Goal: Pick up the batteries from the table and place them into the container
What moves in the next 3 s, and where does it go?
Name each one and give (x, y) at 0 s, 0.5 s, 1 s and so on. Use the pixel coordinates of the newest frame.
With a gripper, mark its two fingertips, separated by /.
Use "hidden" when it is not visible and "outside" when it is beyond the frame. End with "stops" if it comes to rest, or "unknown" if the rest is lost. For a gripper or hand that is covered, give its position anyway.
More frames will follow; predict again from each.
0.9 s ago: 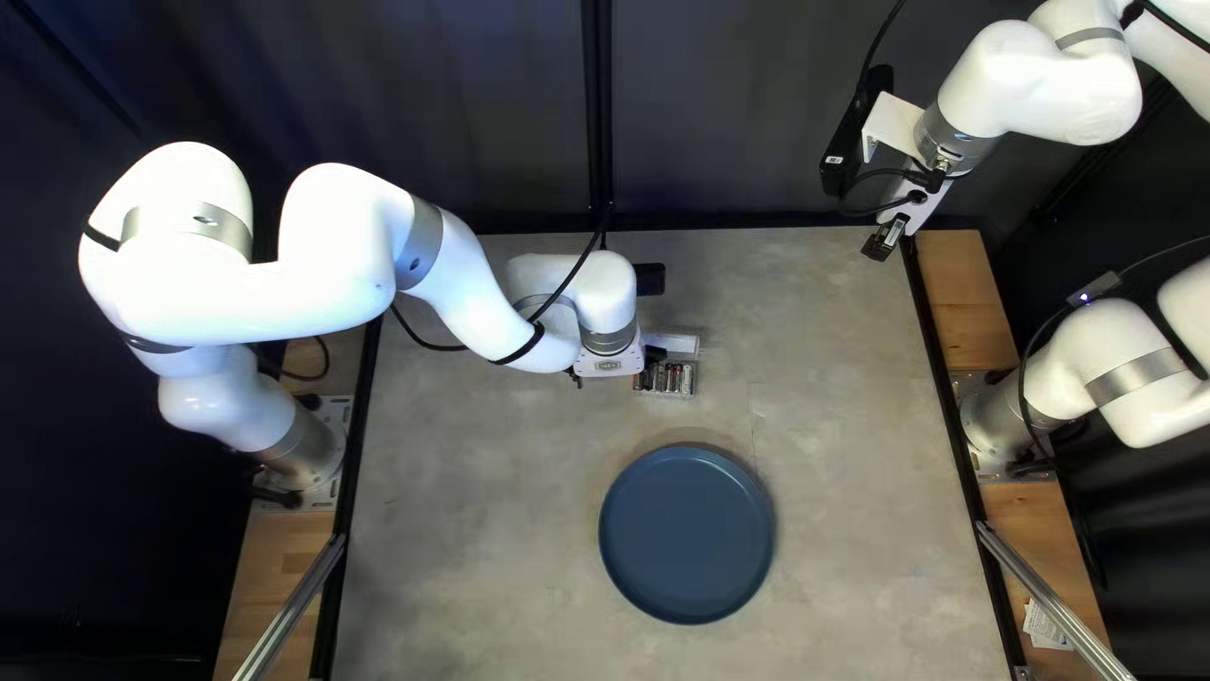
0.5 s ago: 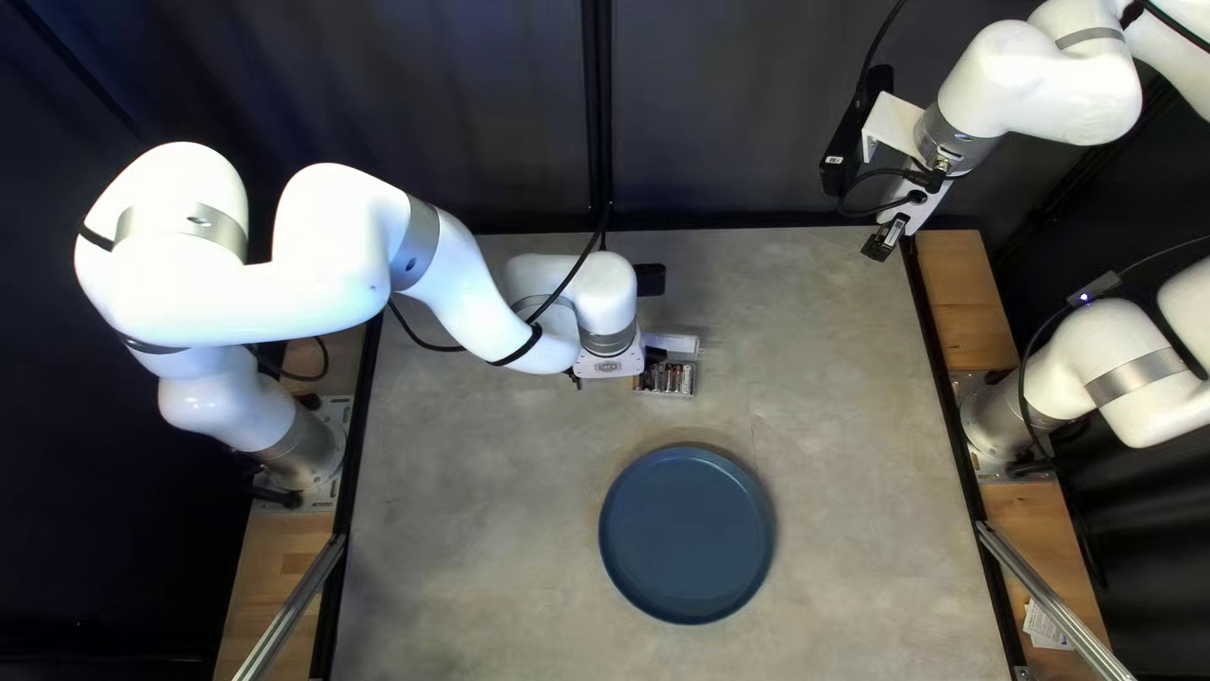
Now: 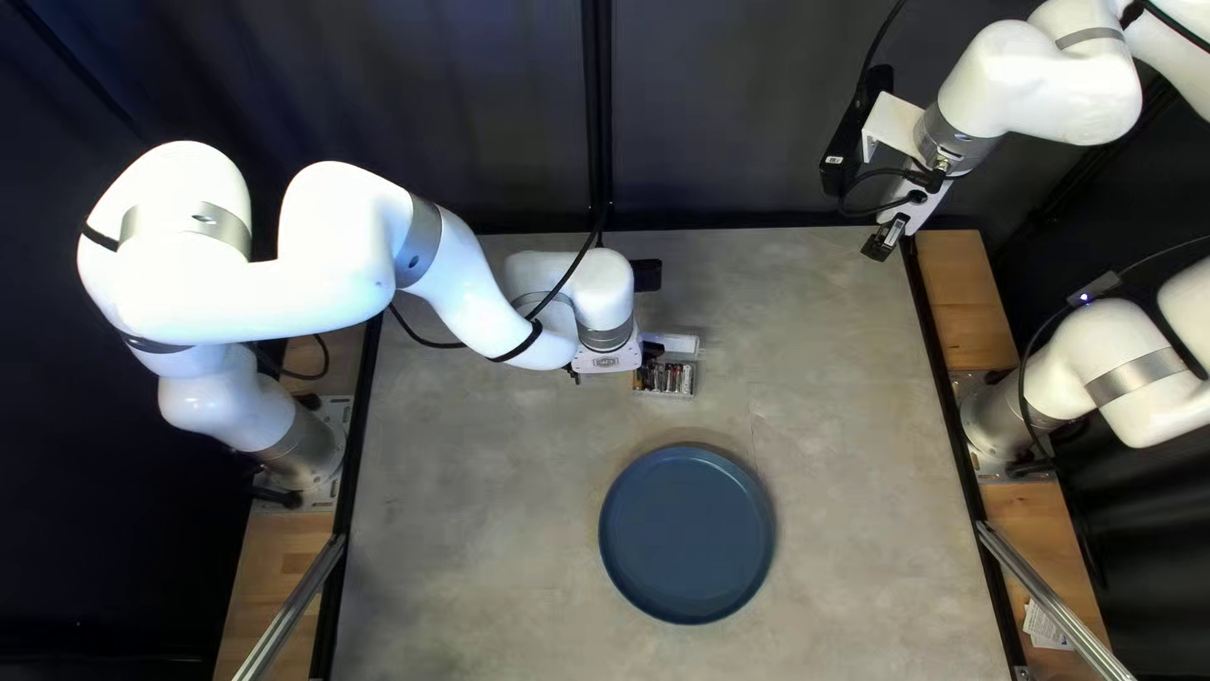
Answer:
robot's left gripper: (576, 368)/(632, 364) (575, 367)/(631, 363) (576, 366)/(633, 362) (576, 362)/(632, 360) (576, 361)/(632, 360) (576, 365)/(633, 366) (551, 392)/(591, 428)

